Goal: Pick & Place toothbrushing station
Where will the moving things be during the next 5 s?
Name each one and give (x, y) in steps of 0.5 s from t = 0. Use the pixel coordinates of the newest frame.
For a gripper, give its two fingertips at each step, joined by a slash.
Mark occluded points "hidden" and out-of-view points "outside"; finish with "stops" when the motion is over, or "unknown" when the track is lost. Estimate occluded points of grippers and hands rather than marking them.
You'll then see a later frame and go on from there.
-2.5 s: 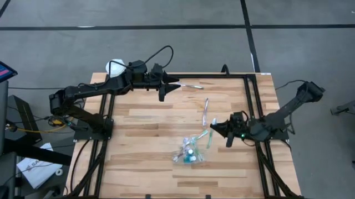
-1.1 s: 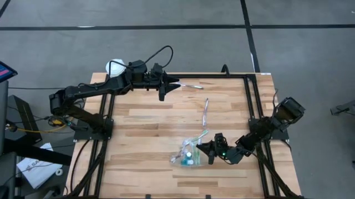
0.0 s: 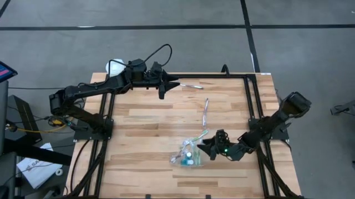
green toothbrush: (196, 138) (196, 138) (196, 138) (196, 138) (197, 138) (198, 138) (198, 138) (198, 138) (198, 138) (197, 138) (204, 134)
robot's left gripper: (179, 78)/(180, 83) (178, 79)/(180, 84) (175, 99)/(176, 103) (177, 101)/(178, 105) stops
robot's right gripper: (197, 146)/(200, 141) (210, 127)/(213, 123) (216, 132)/(221, 133) (213, 131)/(218, 132) (203, 130)/(207, 131) (206, 127)/(211, 128) (208, 130)/(213, 131) (207, 127)/(211, 128) (207, 128)/(211, 129) (204, 130)/(207, 130) (202, 127)/(202, 127)

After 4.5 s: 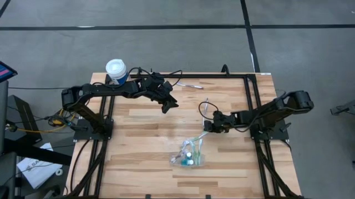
green toothbrush: (200, 151) (200, 151) (200, 151) (200, 151) (200, 152) (200, 152) (200, 152) (197, 157) (194, 164) stops
green toothbrush: (197, 138) (204, 134) (214, 129) (223, 127) (207, 141) (204, 147) (201, 152) (199, 160) (199, 168) stops
clear plastic organizer with toiletries: (187, 159) (187, 159) (187, 159) (187, 159) (187, 159) (187, 159) (187, 159) (184, 162) (182, 165) stops
robot's left gripper: (177, 102)/(178, 106) (177, 102)/(178, 105) (177, 101)/(178, 105) (177, 100)/(178, 104) (177, 100)/(178, 104) (177, 100)/(178, 104) (175, 102)/(176, 106) (174, 104)/(176, 108) (175, 104)/(176, 108) (176, 104)/(177, 108) (176, 75)/(178, 80)
robot's right gripper: (204, 130)/(207, 130) (202, 127)/(202, 127) (223, 116)/(223, 116) (223, 113)/(223, 113) (212, 133)/(212, 133) (206, 143)/(206, 143) (206, 142)/(206, 142) (205, 148)/(205, 148) (203, 156)/(205, 153) (201, 150)/(206, 140) (194, 128)/(201, 117)

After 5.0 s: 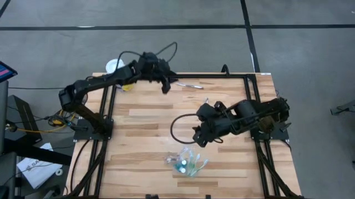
robot's left gripper: (176, 75)/(178, 80) (169, 76)/(170, 81) (175, 79)/(175, 84) (180, 81)/(180, 86) (177, 82)/(177, 86) (178, 77)/(179, 82) (183, 81)/(185, 84) (191, 81)/(192, 82) (183, 65)/(184, 67) (167, 77)/(168, 80) (162, 88)/(163, 90)
robot's right gripper: (194, 128)/(201, 117) (196, 112)/(201, 100) (212, 85)/(218, 75) (216, 80)/(221, 69) (216, 79)/(221, 68) (216, 79)/(221, 68) (215, 77)/(222, 68) (215, 86)/(218, 80) (212, 118)/(217, 116) (201, 125)/(206, 125) (204, 124)/(210, 124)

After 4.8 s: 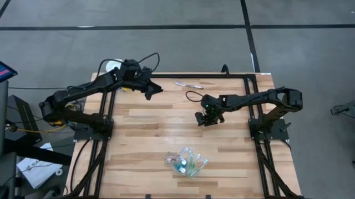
purple toothbrush: (205, 112) (205, 112) (205, 112) (192, 106) (179, 99) (176, 96) (176, 93) (177, 90) (177, 91) (177, 92) (177, 95)
robot's left gripper: (162, 87)/(163, 90) (162, 87)/(164, 90) (162, 87)/(164, 90) (162, 87)/(164, 89) (163, 88)/(164, 93) (169, 93)/(169, 98) (175, 98)/(175, 103) (175, 92)/(175, 97) (175, 91)/(175, 95) (177, 93)/(177, 98) (177, 94)/(177, 94)
robot's right gripper: (198, 126)/(204, 126) (202, 122)/(208, 122) (201, 123)/(206, 123) (192, 119)/(193, 119) (178, 109)/(178, 109) (177, 108)/(177, 108) (176, 105)/(176, 105) (177, 102)/(177, 102) stops

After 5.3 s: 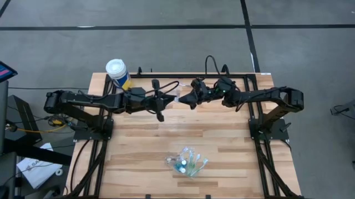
purple toothbrush: (177, 97) (176, 111) (174, 125) (171, 139) (169, 147) (169, 151) (169, 156) stops
robot's left gripper: (176, 95)/(176, 95) (176, 107)/(176, 107) (170, 128)/(170, 129) (168, 139)/(168, 139) (168, 139)/(168, 139) (169, 147)/(169, 148) (168, 152)/(168, 155) (167, 149)/(167, 156) (164, 147)/(164, 154) (167, 113)/(169, 118) (160, 86)/(163, 91)
robot's right gripper: (179, 100)/(178, 100) (183, 102)/(181, 105) (190, 93)/(192, 92) (221, 86)/(224, 84) (222, 92)/(225, 90) (222, 91)/(224, 89) (221, 92)/(224, 90) (221, 94)/(223, 91) (220, 94)/(222, 91) (221, 90)/(223, 88) (222, 82)/(224, 80)

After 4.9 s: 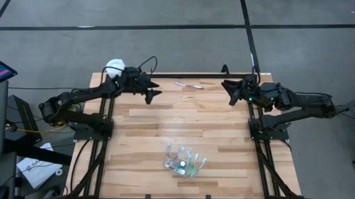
robot's left gripper: (160, 87)/(162, 92) (172, 82)/(174, 87) (172, 71)/(175, 77) (173, 79)/(175, 84) (176, 84)/(178, 89) (185, 95)/(184, 100) (183, 91)/(183, 95) (175, 73)/(177, 77) (168, 63)/(171, 66) (171, 65)/(173, 69) (171, 64)/(173, 68)
robot's right gripper: (222, 83)/(224, 81) (223, 78)/(225, 77) (222, 78)/(224, 76) (221, 76)/(223, 74) (221, 76)/(223, 74) (220, 78)/(222, 76) (218, 80)/(220, 79) (204, 81)/(204, 81) (196, 77)/(196, 77) (194, 78)/(194, 78) (197, 81)/(197, 81)

